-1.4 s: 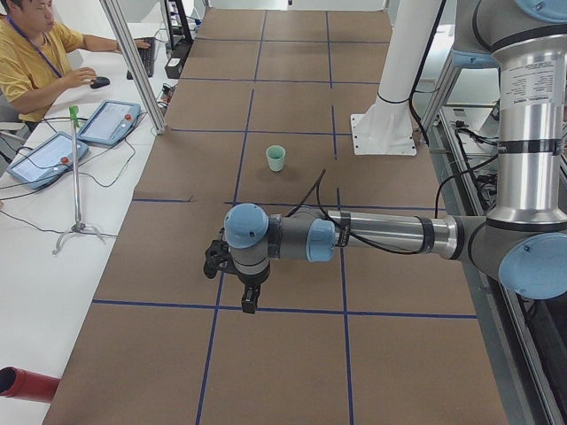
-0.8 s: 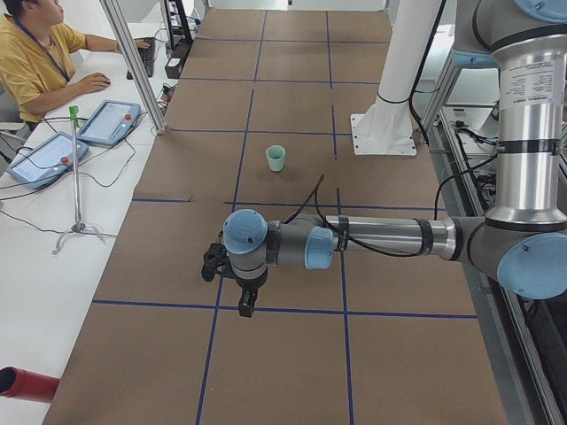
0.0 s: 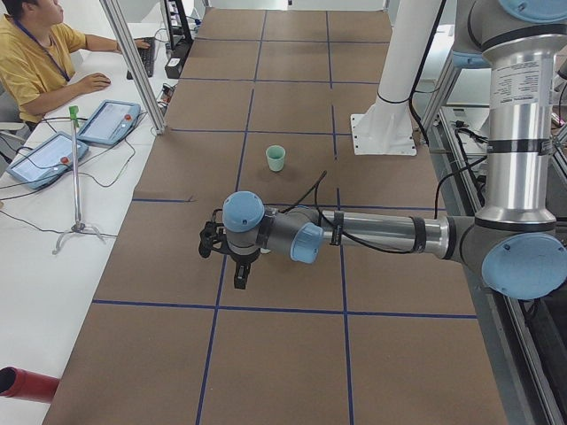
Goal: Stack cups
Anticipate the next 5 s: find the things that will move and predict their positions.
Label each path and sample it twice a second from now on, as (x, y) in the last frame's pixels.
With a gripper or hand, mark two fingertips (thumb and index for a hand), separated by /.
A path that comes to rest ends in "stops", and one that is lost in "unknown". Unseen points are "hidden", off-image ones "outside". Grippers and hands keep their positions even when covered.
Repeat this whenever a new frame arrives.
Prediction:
pale green cup: (265, 242) (265, 242) (265, 242) (265, 242) (265, 242) (265, 242) (266, 227) (258, 191) (254, 156) (260, 143) (269, 143)
robot's left gripper: (245, 273)/(250, 244) (246, 263)/(249, 238) (251, 255)/(253, 231) (256, 256)/(259, 233) (262, 258)/(263, 240) (264, 250)/(264, 249) (265, 238)/(265, 237) (258, 199)/(258, 198) (254, 155)/(254, 154) (265, 147)/(265, 146) (270, 148)/(270, 147)

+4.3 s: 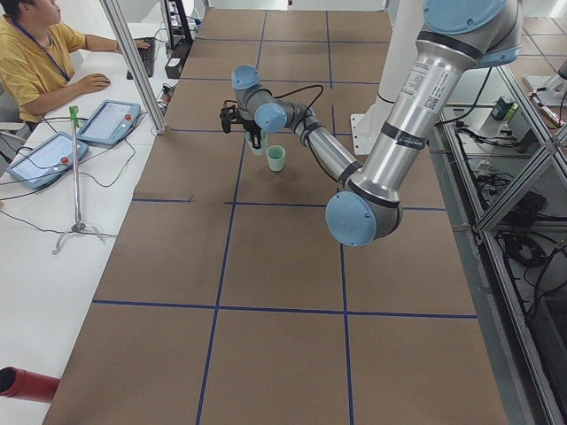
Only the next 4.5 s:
pale green cup: (257, 143) (266, 143) (271, 146) (273, 151) (275, 155) stops
hand on the left: (100, 77)/(110, 81) (100, 78)/(110, 81) (99, 77)/(108, 80) (96, 76)/(105, 77) (85, 72)/(93, 71) (8, 43)/(9, 37) (4, 32)/(6, 24) (8, 25)/(10, 16) (25, 30)/(28, 19) (30, 32)/(33, 21)
hand on the right: (142, 48)/(150, 45) (142, 48)/(150, 45) (118, 41)/(123, 37) (78, 30)/(80, 25) (43, 20)/(41, 13) (43, 19)/(41, 13) (38, 14)/(34, 8) (42, 16)/(38, 13) (64, 32)/(62, 38) (64, 46)/(61, 53)
robot's left gripper: (261, 148)/(261, 147) (269, 147)/(269, 147) (270, 150)/(270, 148) (272, 156)/(270, 140) (267, 163)/(267, 145) (239, 226)/(247, 204) (248, 311)/(258, 281) (259, 321)/(266, 289) (256, 312)/(263, 280) (254, 309)/(262, 278)

